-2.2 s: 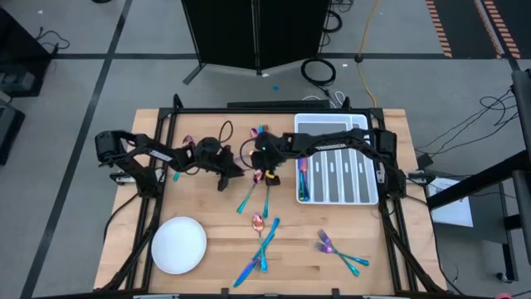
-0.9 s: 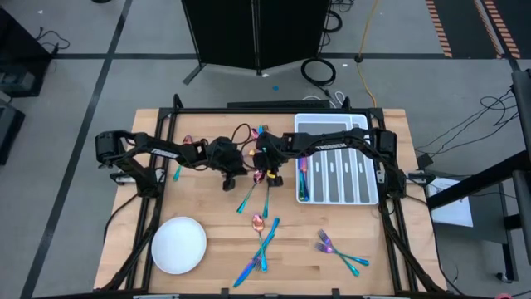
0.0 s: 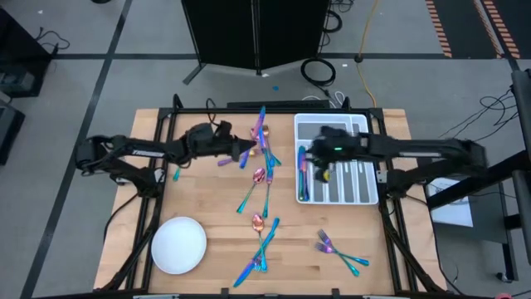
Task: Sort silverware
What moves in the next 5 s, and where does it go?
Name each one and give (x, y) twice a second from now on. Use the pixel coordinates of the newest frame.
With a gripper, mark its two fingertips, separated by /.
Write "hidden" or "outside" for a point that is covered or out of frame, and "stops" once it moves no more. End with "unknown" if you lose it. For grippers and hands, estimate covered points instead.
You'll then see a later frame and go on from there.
iridescent knife: (252, 138) (287, 151) (302, 162) (303, 165) (302, 167) (301, 170) stops
robot's left gripper: (257, 143)/(257, 143) (293, 154)/(293, 154) (311, 166)/(311, 165) (307, 169)/(307, 169) (306, 169)/(308, 168) (306, 172)/(308, 171) (304, 170)/(307, 170) (301, 166)/(304, 167) (300, 165)/(302, 168) (255, 157)/(257, 161) (263, 153)/(260, 156)
robot's right gripper: (304, 159)/(305, 154) (322, 148)/(323, 143) (322, 155)/(323, 150) (320, 153)/(321, 148) (320, 152)/(321, 146) (320, 152)/(321, 146) (320, 151)/(321, 145) (320, 151)/(320, 145) (320, 152)/(321, 146) (317, 154)/(318, 148) (310, 159)/(311, 153)

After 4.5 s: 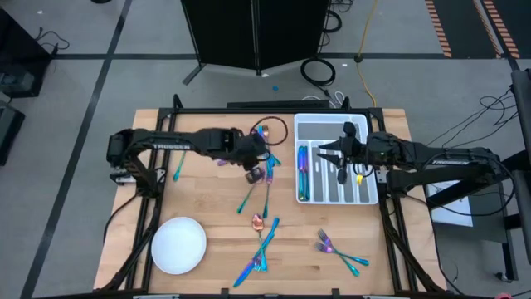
robot's left gripper: (255, 157)/(257, 161) (263, 153)/(260, 156) (268, 154)/(265, 157) (269, 152)/(267, 155) (271, 146)/(266, 152) (267, 150)/(261, 155) (267, 152)/(261, 156) (270, 153)/(264, 156) (269, 153)/(264, 156) (267, 155)/(261, 157) (265, 155)/(265, 155)
robot's right gripper: (317, 154)/(318, 148) (310, 159)/(311, 153) (309, 164)/(310, 158) stops

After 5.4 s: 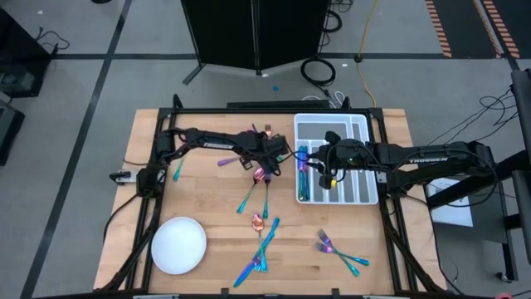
iridescent knife: (262, 150) (278, 154) (290, 159) (295, 164) (301, 170) stops
robot's left gripper: (266, 151)/(266, 151) (274, 153)/(274, 153) (300, 168)/(300, 168) (303, 176)/(303, 176) (303, 174)/(303, 174) (303, 173)/(302, 174) (304, 171)/(302, 172) (295, 162)/(294, 165) (258, 181)/(257, 184) (252, 212)/(251, 215) (249, 258)/(248, 262)
robot's right gripper: (305, 163)/(306, 158) (305, 164)/(307, 158) (312, 155)/(314, 150) (322, 145)/(324, 141) (321, 145)/(323, 140) (321, 145)/(323, 140) (321, 145)/(323, 140) (320, 150)/(322, 145) (315, 160)/(316, 155) (296, 186)/(297, 181) (284, 205)/(283, 199)

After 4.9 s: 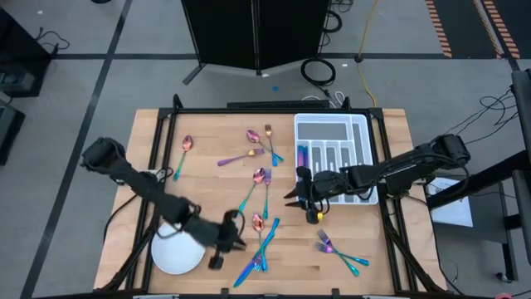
iridescent knife: (254, 260) (254, 260) (254, 260) (253, 260) (251, 256) (247, 248) (227, 218) (220, 208) stops
iridescent spoon: (261, 243) (261, 243) (261, 243) (261, 243) (260, 244) (258, 245) (237, 225) (229, 219) stops
iridescent fork: (266, 244) (266, 244) (266, 244) (266, 244) (266, 243) (266, 242) (247, 223) (239, 217) stops
robot's left gripper: (248, 248)/(247, 251) (251, 271)/(250, 274) (247, 267)/(246, 270) (248, 273)/(247, 276) (240, 262)/(239, 265) (234, 249)/(233, 252) (213, 211)/(213, 214) (208, 198)/(207, 201) (225, 210)/(224, 213) stops

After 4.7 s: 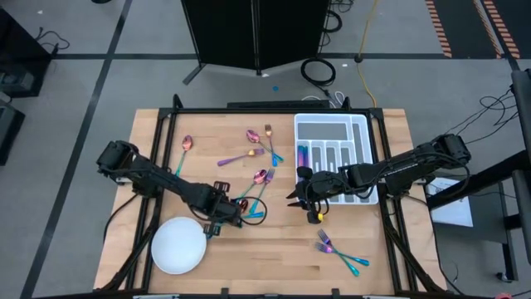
iridescent knife: (218, 207) (218, 207) (217, 206) (216, 204) (213, 202) (210, 198) stops
iridescent spoon: (227, 219) (227, 219) (227, 219) (228, 217) (230, 213) (231, 211) stops
robot's left gripper: (224, 206)/(222, 213) (222, 206)/(220, 213) (220, 208)/(219, 212) (220, 206)/(219, 208) (213, 201)/(212, 203) (210, 195)/(209, 197) (212, 191)/(212, 192) (209, 184)/(209, 185) (224, 184)/(225, 190) (221, 191)/(221, 197) (217, 192)/(217, 198)

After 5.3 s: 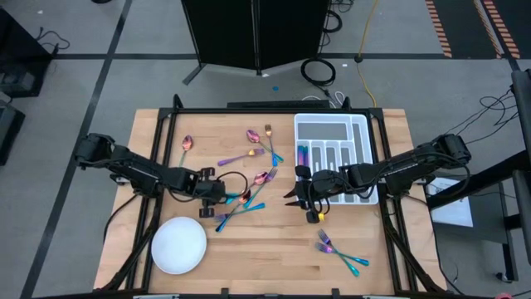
iridescent knife: (210, 194) (210, 194) (210, 194) (209, 195) (209, 195) (209, 196) (216, 192) (233, 182) (250, 173) (277, 167) (303, 165)
robot's left gripper: (218, 192)/(218, 198) (218, 194)/(217, 196) (218, 194)/(218, 196) (219, 192)/(219, 198) (218, 193)/(218, 199) (218, 195)/(218, 197) (219, 194)/(219, 195) (225, 191)/(225, 192) (253, 178)/(252, 179) (290, 170)/(289, 170) (309, 173)/(308, 173)
robot's right gripper: (285, 204)/(284, 198) (285, 204)/(284, 198) (285, 204)/(284, 198) (285, 204)/(284, 198) (285, 204)/(284, 198) (285, 204)/(284, 198) (285, 204)/(284, 198) (287, 204)/(286, 198) (300, 190)/(301, 185) (314, 174)/(316, 169) (332, 161)/(334, 156)

